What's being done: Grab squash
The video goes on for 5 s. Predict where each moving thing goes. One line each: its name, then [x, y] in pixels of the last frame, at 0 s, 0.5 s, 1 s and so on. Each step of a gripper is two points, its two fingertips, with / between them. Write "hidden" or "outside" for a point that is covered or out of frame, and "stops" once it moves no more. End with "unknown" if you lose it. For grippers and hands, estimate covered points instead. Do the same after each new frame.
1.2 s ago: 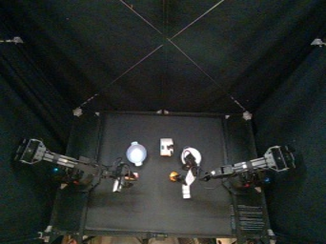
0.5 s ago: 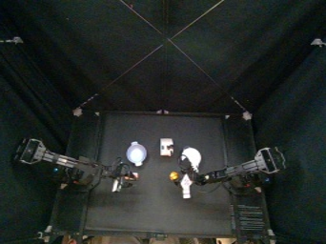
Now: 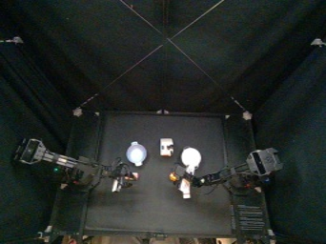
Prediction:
robot's right gripper: [172, 183]/[176, 172] [170, 182]/[174, 172] [170, 182]/[174, 172] [168, 181]/[172, 172] [168, 181]/[172, 171] [167, 178]/[171, 169] [171, 176]/[176, 167] [171, 186]/[178, 178] [171, 187]/[178, 179] [170, 186]/[177, 178] [169, 185]/[175, 178]

